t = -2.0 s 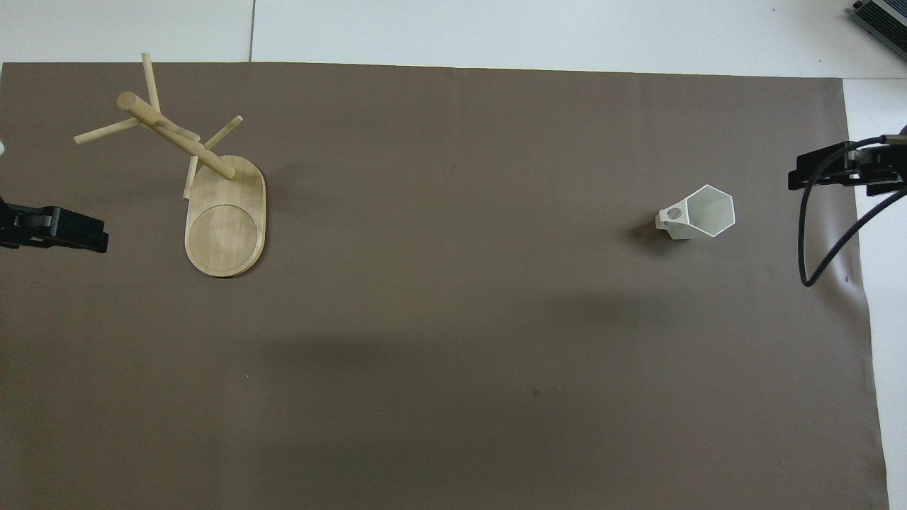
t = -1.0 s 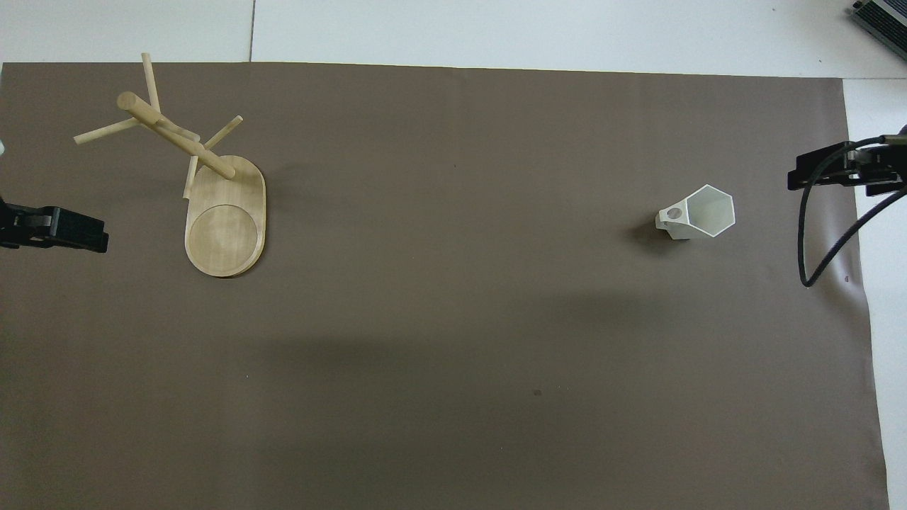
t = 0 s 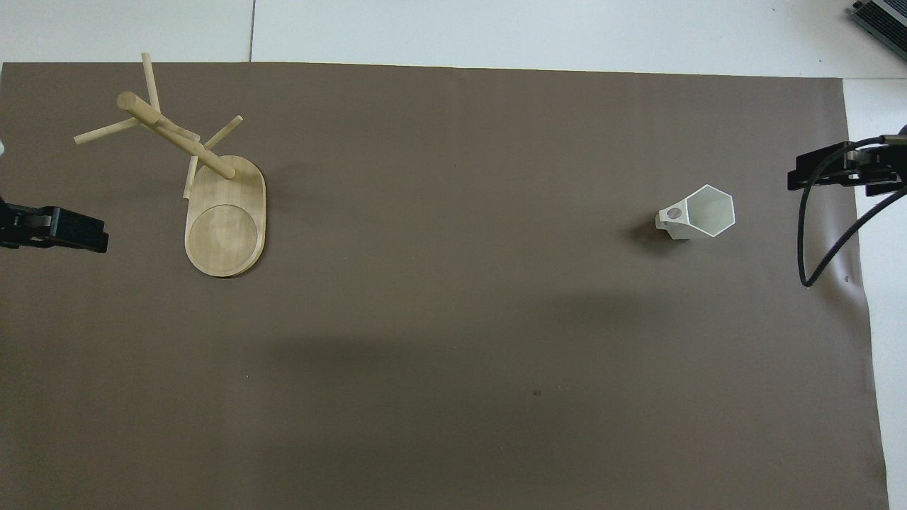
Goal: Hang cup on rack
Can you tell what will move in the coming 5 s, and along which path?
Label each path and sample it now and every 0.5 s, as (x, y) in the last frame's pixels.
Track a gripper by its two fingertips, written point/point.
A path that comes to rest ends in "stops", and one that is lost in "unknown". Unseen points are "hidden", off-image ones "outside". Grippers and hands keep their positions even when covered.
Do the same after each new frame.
robot's right gripper: (867, 186)/(793, 180) (867, 186)/(793, 180) (867, 186)/(793, 180) (868, 186)/(794, 181) (868, 186)/(794, 181) (868, 186)/(794, 181) (861, 191)/(789, 186) (845, 188)/(775, 182) (789, 194)/(730, 189) (763, 194)/(708, 193) (767, 203)/(713, 204)

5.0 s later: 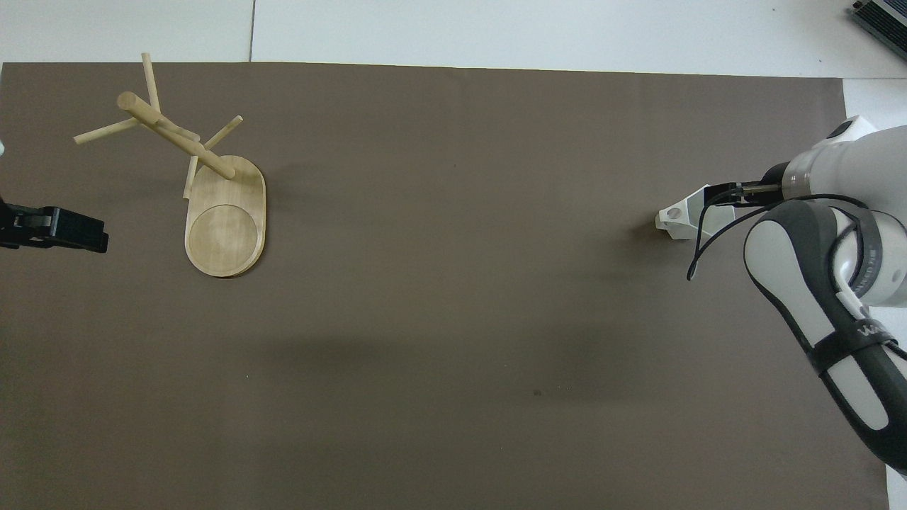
white hexagonal cup: (697, 214) (697, 214) (697, 214) (697, 214) (698, 214) (699, 213) (698, 209) (682, 214) (579, 226) (451, 242) (376, 260)
robot's left gripper: (99, 242)/(16, 238) (99, 242)/(16, 238) (99, 242)/(16, 238) (99, 242)/(16, 238) (107, 245)/(25, 241) (107, 249)/(25, 246) (120, 259)/(39, 270) (152, 288)/(84, 337) (201, 290)/(167, 365) (225, 255)/(218, 335) (254, 229)/(261, 305)
robot's right gripper: (768, 203)/(714, 204) (760, 210)/(708, 211) (757, 217)/(705, 217) (745, 218)/(710, 219) (732, 218)/(718, 218) (726, 213)/(723, 213) (723, 209)/(721, 209) (690, 216)/(687, 217) (599, 219)/(596, 219) (486, 237)/(484, 236) (407, 274)/(404, 274)

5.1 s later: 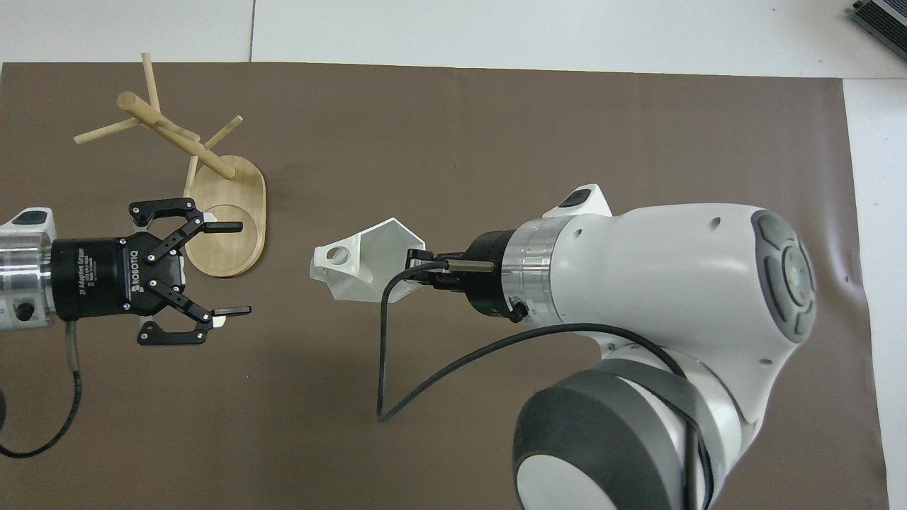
white hexagonal cup: (371, 264) (322, 275) (313, 285) (313, 285) (314, 281) (315, 278) (315, 281) (315, 289) (307, 301) (268, 300) (247, 281)
robot's left gripper: (271, 230)/(279, 305) (306, 244)/(312, 318) (291, 252)/(291, 328) (279, 247)/(280, 324) (290, 260)/(290, 313) (289, 259)/(289, 313) (288, 260)/(288, 314) (289, 266)/(288, 320) (283, 281)/(279, 334) (225, 288)/(225, 335) (201, 259)/(217, 294)
robot's right gripper: (392, 279)/(389, 278) (363, 289)/(360, 288) (357, 295)/(354, 294) (357, 295)/(354, 294) (361, 289)/(358, 288) (360, 289)/(357, 289) (363, 291)/(352, 289) (380, 295)/(337, 286) (411, 280)/(346, 271) (483, 230)/(423, 216) (619, 170)/(563, 157)

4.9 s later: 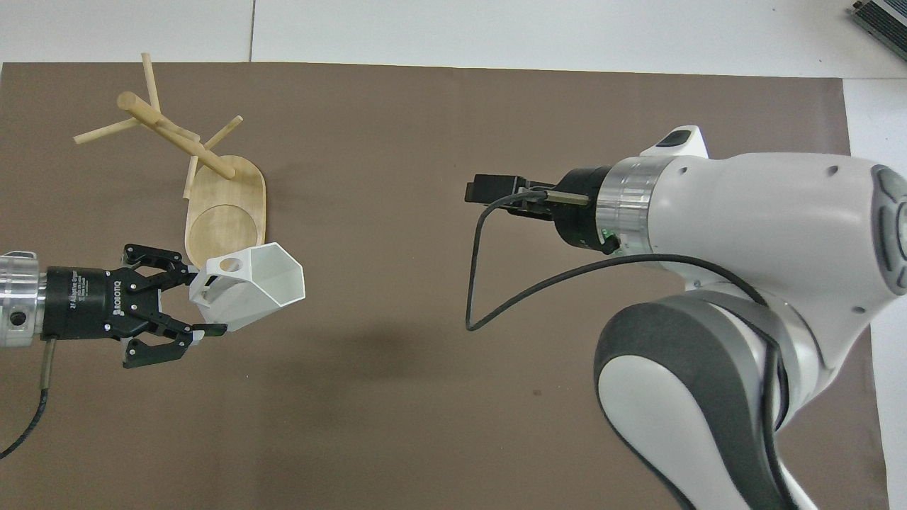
white hexagonal cup: (249, 286) (230, 240) (236, 217) (226, 192) (231, 169) (228, 156) (225, 151) (208, 144) (208, 143) (205, 143) (198, 140)
robot's left gripper: (202, 261)/(217, 296) (196, 240)/(219, 272) (192, 214)/(222, 240) (202, 196)/(234, 218) (201, 186)/(234, 207) (195, 172)/(229, 191) (192, 171)/(225, 190) (180, 168)/(215, 184) (182, 167)/(217, 182) (179, 167)/(214, 181) (170, 165)/(207, 176)
robot's right gripper: (607, 175)/(551, 160) (728, 152)/(668, 153) (810, 154)/(748, 158) (838, 180)/(771, 189) (857, 193)/(787, 202) (871, 204)/(799, 213) (886, 207)/(812, 216) (890, 210)/(814, 212) stops

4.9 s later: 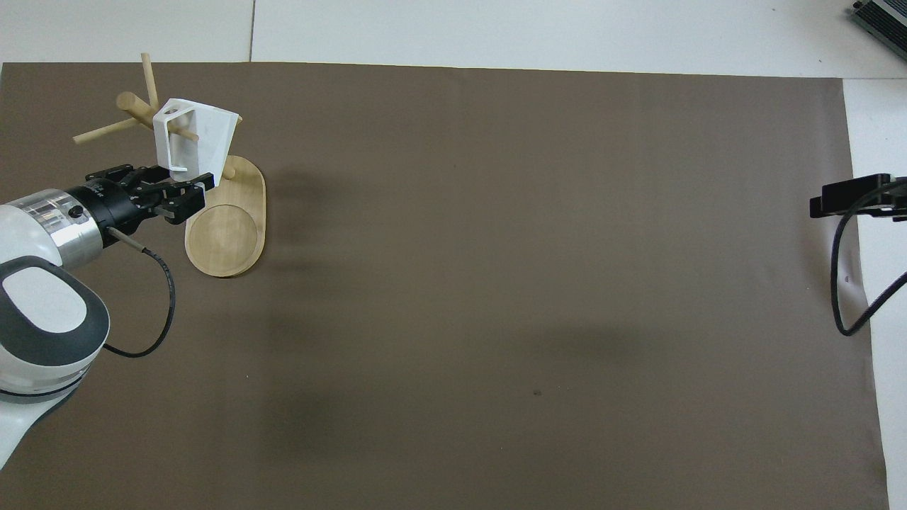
robot's left gripper: (172, 165)/(207, 176) (157, 166)/(208, 179) (143, 197)/(190, 225) (122, 226)/(163, 273) (96, 206)/(105, 277) (92, 216)/(48, 272) (58, 230)/outside (94, 239)/(8, 253) (110, 239)/(25, 250) (100, 236)/(18, 246) (102, 238)/(19, 247)

